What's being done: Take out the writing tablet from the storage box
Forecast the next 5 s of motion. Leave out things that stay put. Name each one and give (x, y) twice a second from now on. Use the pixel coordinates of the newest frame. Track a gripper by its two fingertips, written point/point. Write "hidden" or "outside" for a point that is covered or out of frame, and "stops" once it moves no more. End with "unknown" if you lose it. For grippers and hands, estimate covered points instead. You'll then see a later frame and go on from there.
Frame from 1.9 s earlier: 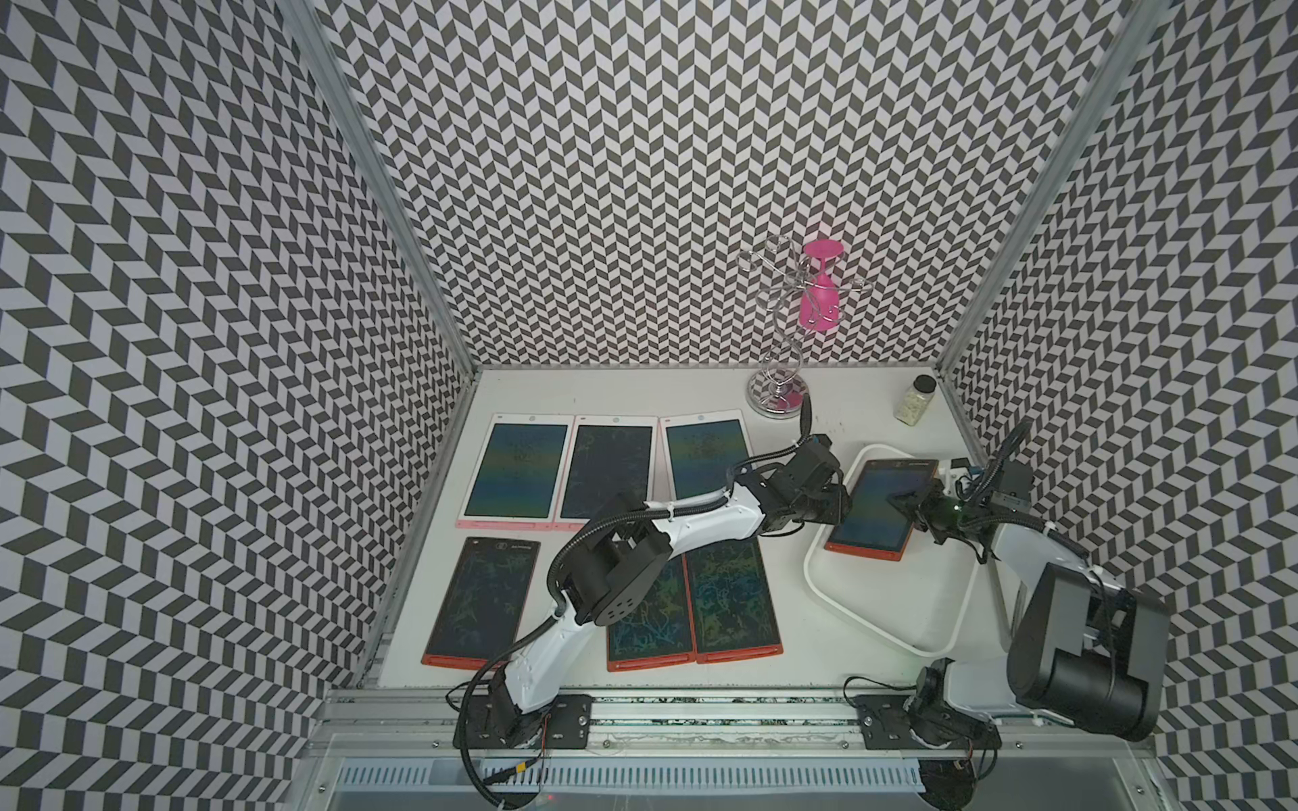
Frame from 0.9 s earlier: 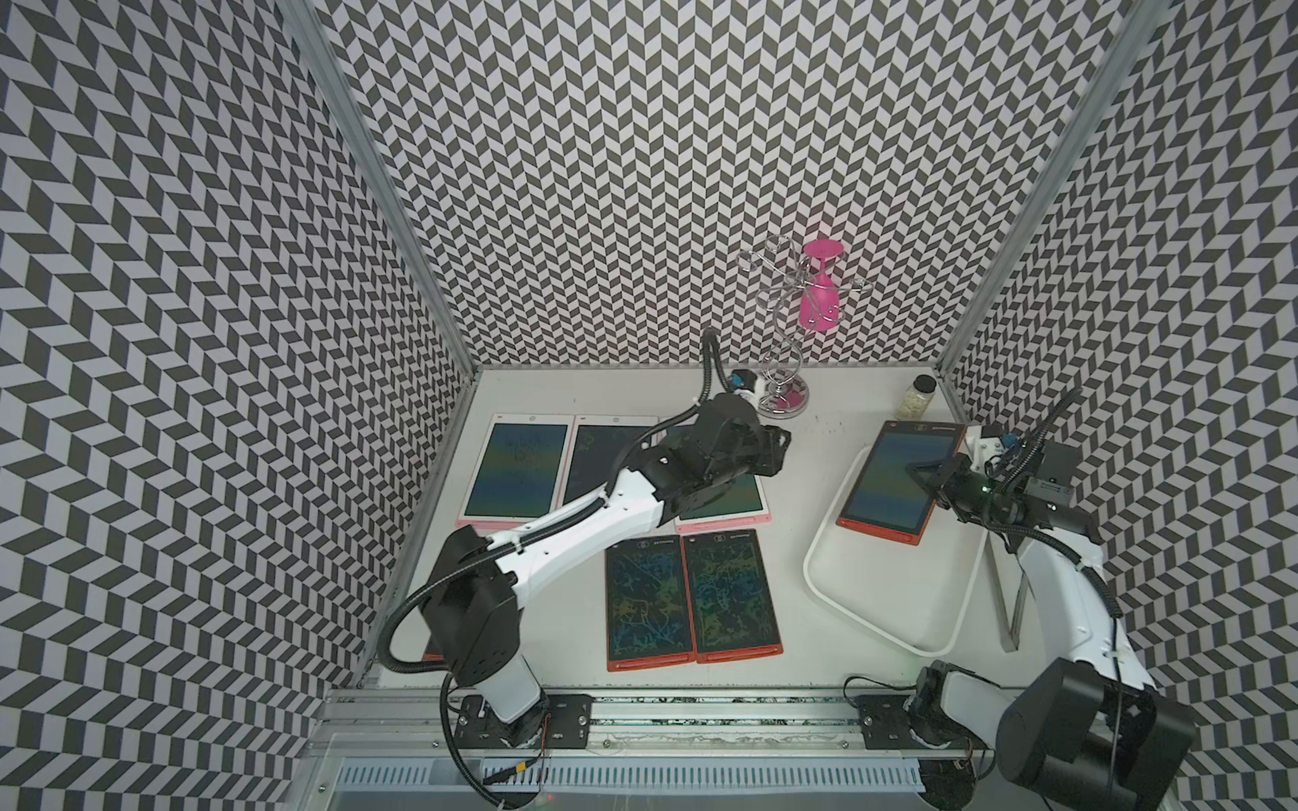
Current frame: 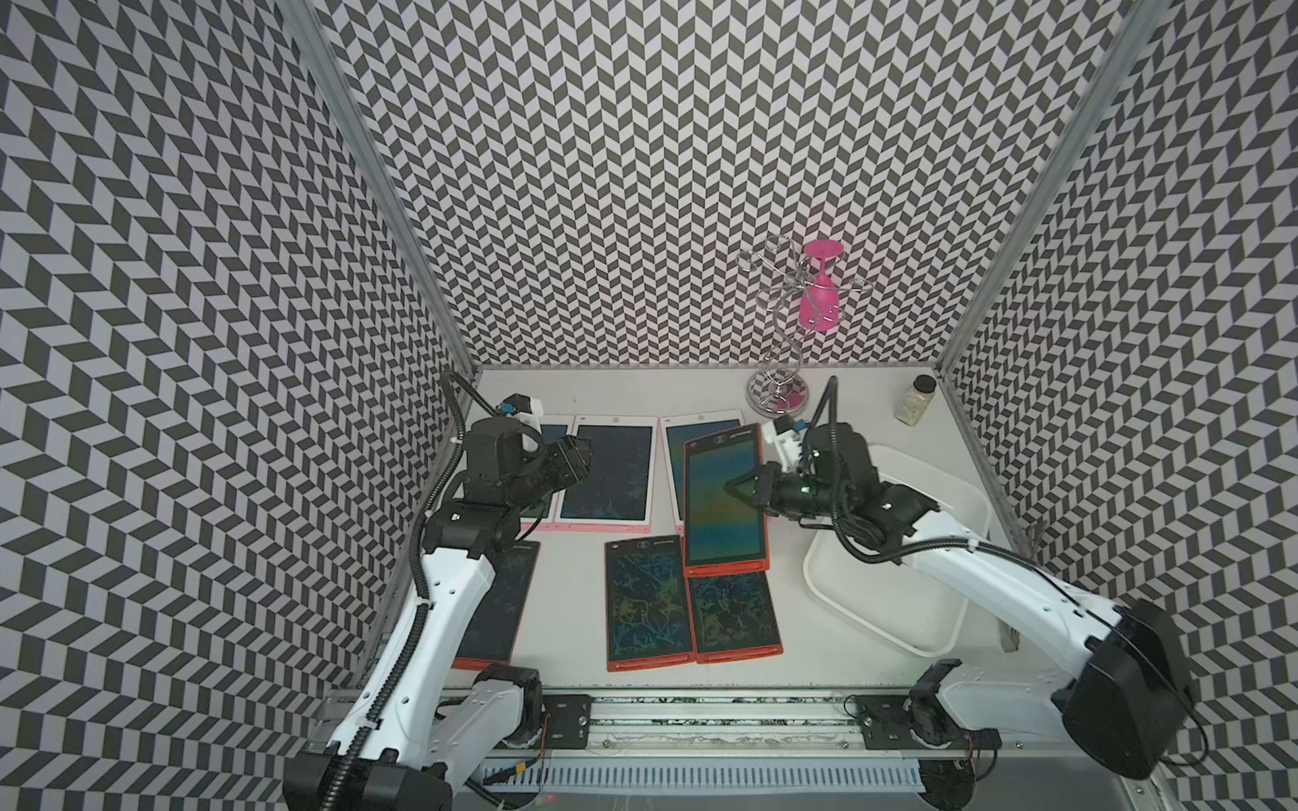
red tablet with rainbow screen: (724, 501) (636, 546) (602, 560) (586, 578) (574, 584) (567, 589) (566, 595) (563, 599) stops
robot's right gripper: (725, 487)/(726, 488) (631, 533)/(632, 533) (595, 548)/(597, 549) (587, 563)/(590, 564) (577, 566)/(583, 568) (572, 574)/(578, 577) (572, 584)/(580, 587) (567, 588)/(583, 593) (569, 594)/(587, 595) (571, 597)/(593, 598) (573, 596)/(599, 598)

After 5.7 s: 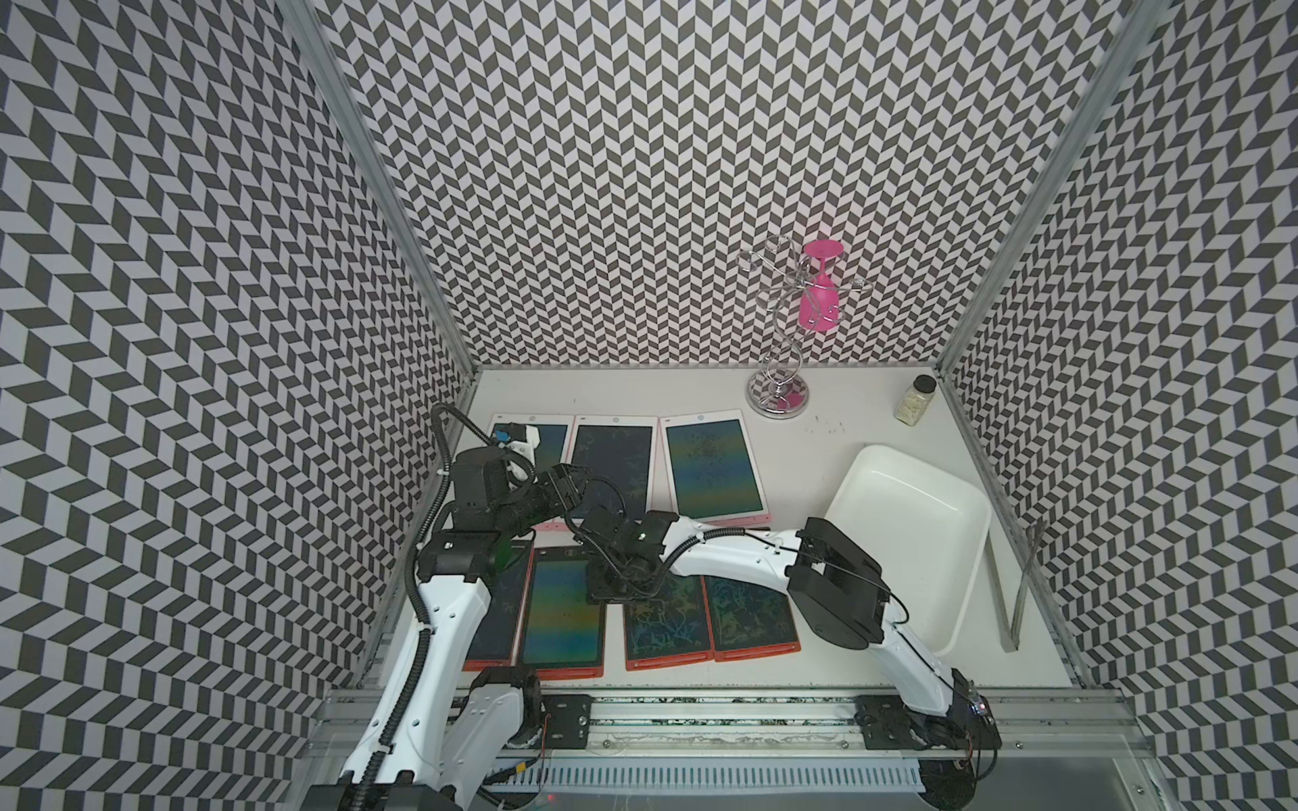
robot's left gripper: (570, 481)/(591, 472) (575, 490)/(596, 481) (593, 502)/(616, 494) (601, 503)/(624, 495) (601, 504)/(624, 496) (602, 504)/(625, 496) (602, 503)/(626, 495) (600, 502)/(624, 494) (597, 498)/(621, 490) (591, 495)/(615, 487) (584, 494)/(608, 485)
robot's right gripper: (589, 597)/(617, 596) (634, 570)/(664, 568) (755, 572)/(785, 576) (763, 565)/(792, 569) (763, 570)/(791, 574) (748, 582)/(776, 585) (746, 592)/(773, 597) (755, 549)/(784, 555) (767, 493)/(794, 499) (760, 483)/(785, 491) (745, 482)/(768, 490)

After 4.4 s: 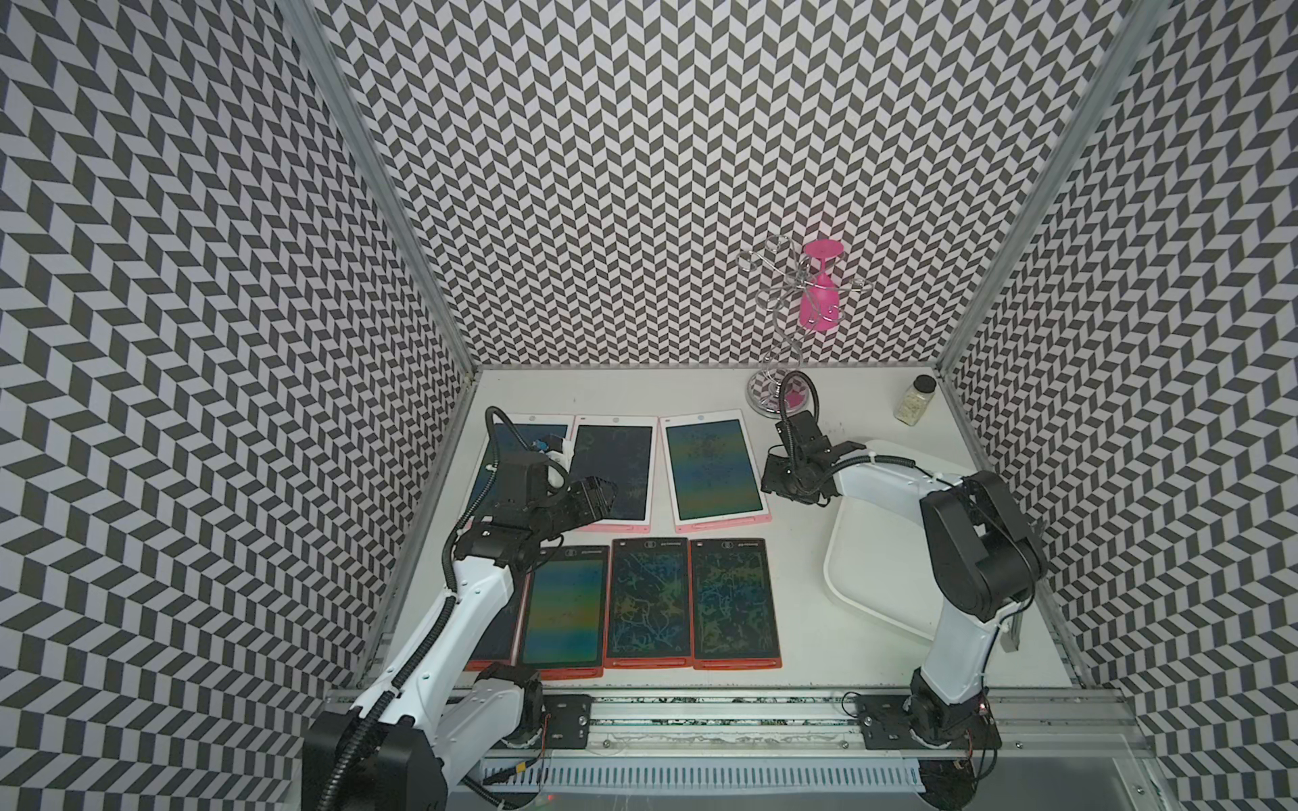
robot's left gripper: (592, 496)/(616, 487) (585, 494)/(609, 486) (583, 494)/(607, 485) (583, 494)/(607, 485) (583, 482)/(606, 473) (571, 488)/(596, 477) (512, 457)/(557, 439) (512, 463)/(561, 456) (521, 464)/(570, 462) stops
robot's right gripper: (763, 481)/(788, 488) (747, 482)/(770, 490) (735, 488)/(757, 496) (729, 497)/(751, 505) (728, 511)/(749, 519) (737, 516)/(761, 524) (762, 451)/(790, 452) (832, 444)/(889, 451) (899, 473)/(955, 491) (855, 481)/(908, 481) (854, 464)/(906, 464)

